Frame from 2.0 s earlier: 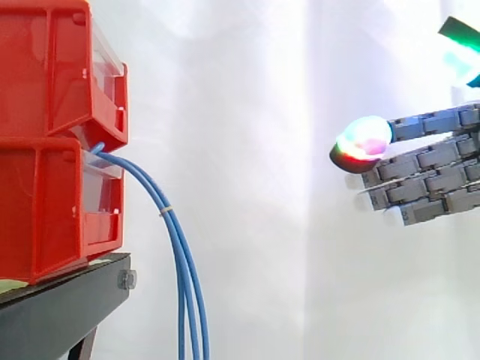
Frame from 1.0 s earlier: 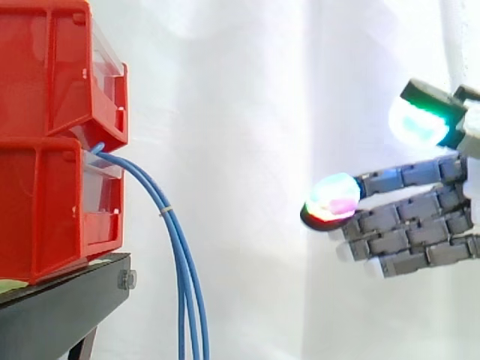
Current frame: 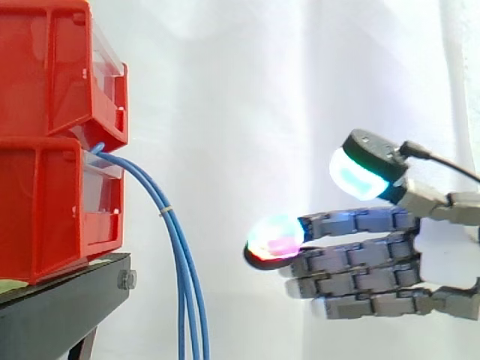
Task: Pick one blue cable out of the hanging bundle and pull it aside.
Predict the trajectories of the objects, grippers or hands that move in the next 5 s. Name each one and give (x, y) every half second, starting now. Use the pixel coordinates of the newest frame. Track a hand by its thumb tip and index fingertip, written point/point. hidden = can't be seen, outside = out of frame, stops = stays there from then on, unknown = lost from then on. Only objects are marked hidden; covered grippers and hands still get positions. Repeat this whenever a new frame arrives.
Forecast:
blue cable: (180, 232) (180, 232) (180, 232) (180, 231) (179, 229) (183, 227) (188, 226) (191, 225) (195, 223) (200, 219) (206, 216)
blue cable with tape marker: (176, 234) (176, 234) (177, 233) (177, 232) (179, 230) (183, 228) (188, 226) (190, 225) (195, 223) (200, 219) (207, 216)
blue cable: (174, 236) (174, 236) (174, 236) (173, 235) (171, 234) (174, 232) (182, 230) (187, 227) (192, 226) (198, 222) (203, 218)
five-fingered robot hand: (337, 174)/(257, 233) (278, 208)/(197, 268) (244, 226)/(157, 288) (240, 223)/(141, 292) (238, 199)/(126, 270) (230, 184)/(128, 251) (219, 181)/(137, 239) (211, 188)/(150, 238) (212, 191)/(166, 237) (203, 183)/(176, 226) (206, 174)/(186, 217)

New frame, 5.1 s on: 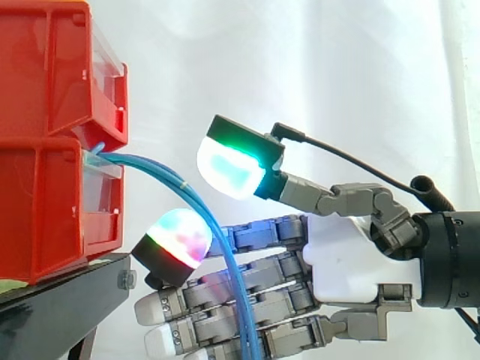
blue cable: (206, 215) (213, 214) (228, 196) (235, 183) (239, 181) (243, 179) (243, 177) (240, 175) (237, 173) (250, 169) (246, 166)
blue cable with tape marker: (208, 215) (215, 214) (229, 195) (235, 183) (239, 182) (242, 180) (242, 178) (239, 175) (237, 173) (249, 171) (245, 166)
blue cable: (204, 218) (209, 214) (223, 193) (232, 182) (235, 180) (238, 177) (238, 175) (235, 173) (233, 170) (242, 166) (243, 166)
five-fingered robot hand: (207, 173)/(187, 215) (206, 198)/(195, 211) (216, 172)/(207, 186) (223, 164)/(210, 172) (223, 156)/(212, 167) (223, 149)/(214, 163) (222, 144)/(213, 159) (220, 142)/(211, 156) (217, 140)/(209, 152) (230, 150)/(206, 142) (217, 128)/(210, 142)

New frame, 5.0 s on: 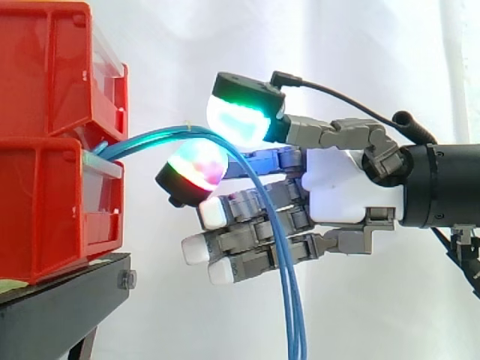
blue cable with tape marker: (245, 166) (247, 160) (245, 162) (247, 165) (196, 213) (177, 232) stops
blue cable: (243, 166) (241, 157) (239, 157) (244, 161) (244, 162) (242, 164) (238, 167) (238, 168) (239, 168) (241, 169) (250, 169)
five-fingered robot hand: (217, 128)/(210, 142) (221, 121)/(212, 133) (228, 128)/(215, 135) (219, 124)/(217, 139) (229, 138)/(214, 137) (230, 140)/(213, 137) (225, 136)/(214, 140) (229, 142)/(214, 141) (235, 150)/(213, 142) (237, 154)/(213, 143) (225, 138)/(217, 143)

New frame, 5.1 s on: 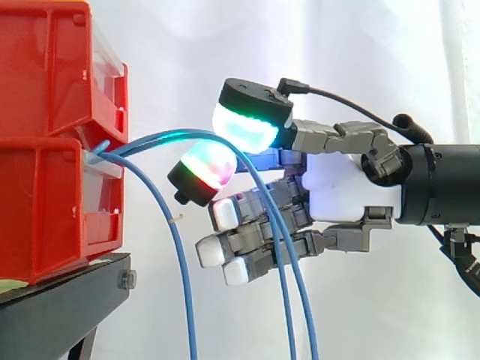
blue cable: (250, 169) (248, 156) (250, 155) (251, 158) (250, 162) (251, 161) (252, 160) (251, 171) (249, 182) (250, 185) (251, 186)
blue cable: (251, 169) (240, 159) (250, 163) (247, 172) (232, 186) (204, 209) (175, 232) stops
five-fingered robot hand: (222, 135)/(218, 143) (226, 120)/(212, 137) (229, 111)/(213, 133) (229, 117)/(215, 136) (226, 128)/(217, 141) (223, 121)/(218, 140) (221, 113)/(219, 139) (226, 136)/(223, 155) (231, 159)/(227, 172) (234, 155)/(229, 179) (235, 149)/(231, 181)

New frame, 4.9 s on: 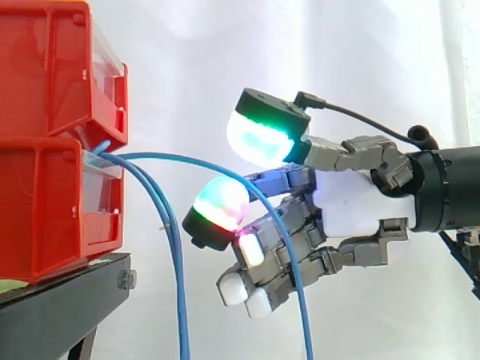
blue cable: (251, 186) (252, 187) (247, 188) (248, 188) (249, 188) (249, 188) (249, 188) (255, 190) (261, 192) (265, 193) (266, 193)
five-fingered robot hand: (235, 146)/(230, 182) (231, 165)/(233, 180) (230, 169)/(230, 182) (233, 170)/(232, 183) (236, 172)/(234, 184) (239, 173)/(235, 185) (240, 175)/(237, 187) (241, 174)/(241, 186) (242, 173)/(244, 185) (244, 173)/(247, 186) (246, 174)/(249, 186)

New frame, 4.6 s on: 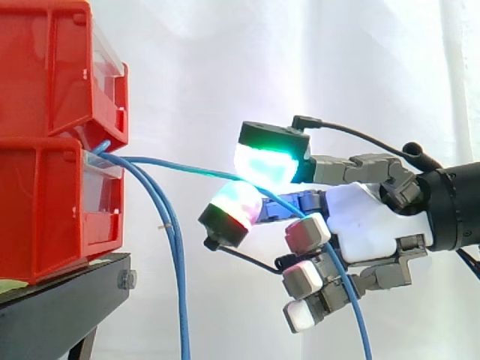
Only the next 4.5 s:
blue cable: (266, 193) (266, 193) (264, 201) (259, 214) (256, 222) (253, 228) (250, 235) stops
five-fingered robot hand: (245, 173)/(247, 186) (246, 174)/(249, 185) (250, 186)/(253, 197) (256, 206)/(259, 217) (268, 223)/(269, 234) (282, 240)/(280, 250) (295, 257)/(290, 267) (298, 260)/(293, 270) stops

